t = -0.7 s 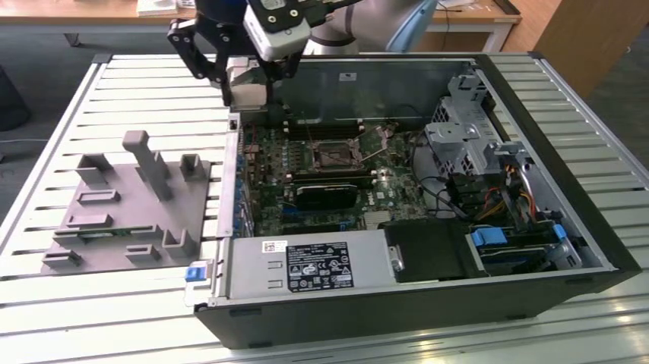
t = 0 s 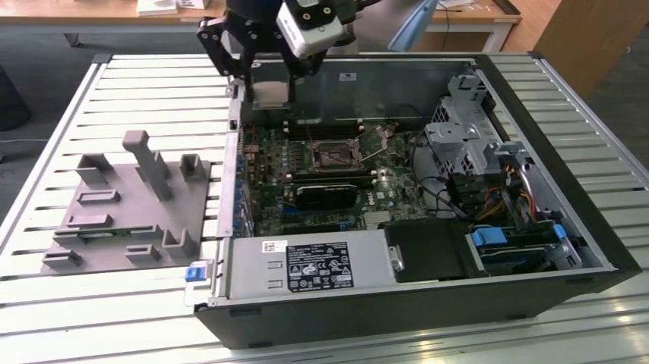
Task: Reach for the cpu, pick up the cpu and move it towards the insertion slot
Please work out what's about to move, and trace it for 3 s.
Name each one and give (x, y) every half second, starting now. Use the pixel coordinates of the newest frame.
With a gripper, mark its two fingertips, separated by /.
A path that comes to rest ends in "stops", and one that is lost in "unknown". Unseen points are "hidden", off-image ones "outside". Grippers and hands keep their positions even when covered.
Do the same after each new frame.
silver square CPU: (270, 94) (284, 92) (297, 90) (308, 87) (318, 84) (328, 82) (339, 79)
gripper: (303, 104)/(267, 104) (317, 102)/(282, 101) (330, 99)/(295, 99) (338, 94)/(304, 94) (345, 89)/(311, 89) (353, 88)/(320, 87) (368, 88)/(336, 87)

